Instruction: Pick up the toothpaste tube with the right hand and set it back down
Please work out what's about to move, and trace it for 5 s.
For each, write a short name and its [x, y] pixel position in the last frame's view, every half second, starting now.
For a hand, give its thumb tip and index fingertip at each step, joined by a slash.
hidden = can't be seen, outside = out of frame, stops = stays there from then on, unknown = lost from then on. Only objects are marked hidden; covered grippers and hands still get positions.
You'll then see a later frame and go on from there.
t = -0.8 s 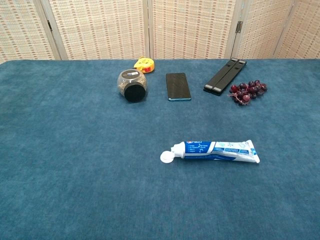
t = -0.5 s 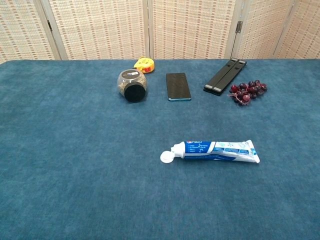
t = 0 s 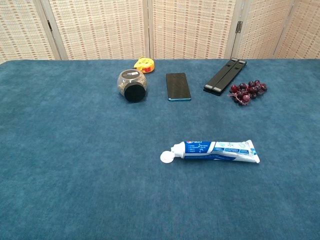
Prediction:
blue and white toothpaste tube: [213, 151] [213, 151] [213, 151] [213, 151] [213, 151] [211, 144] [192, 126] [164, 102] [136, 85] [111, 79] [107, 87]
right robot hand: outside [284, 148]/[252, 100] [243, 157]/[219, 123] [219, 162]/[202, 139] [214, 159]/[202, 142] [209, 150]/[200, 135] [194, 131]/[187, 113] [168, 109]/[163, 87] [141, 93]/[138, 70] [118, 89]/[114, 64] [112, 95]/[110, 72]
left robot hand: outside outside outside outside outside outside outside outside [12, 73]/[23, 10] [35, 74]/[47, 10] [48, 73]/[60, 8]

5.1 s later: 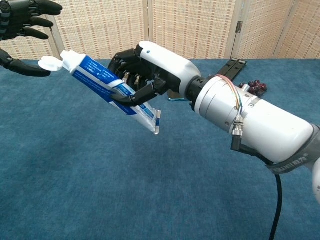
blue and white toothpaste tube: [106, 88] [105, 93] [110, 94] [102, 90] [82, 87] [75, 87] [75, 89] [78, 94] [89, 97] [145, 119] [154, 134]
right robot hand: [111, 96]/[109, 74] [109, 102]/[106, 79] [114, 103]/[112, 80] [105, 99]/[104, 76] [85, 96]/[86, 73] [77, 94]/[79, 72] [75, 96]/[78, 73] [76, 99]/[77, 76] [89, 100]/[88, 80] [142, 121]/[135, 104] [162, 121]/[145, 92]
left robot hand: [50, 73]/[62, 8] [53, 66]/[64, 3] [42, 31]/[57, 0] [30, 0]/[61, 0] [39, 0]/[83, 1] [52, 0]/[100, 7] [59, 0]/[106, 15] [62, 1]/[109, 23] [53, 2]/[98, 21] [14, 0]/[57, 17] [5, 3]/[42, 21]

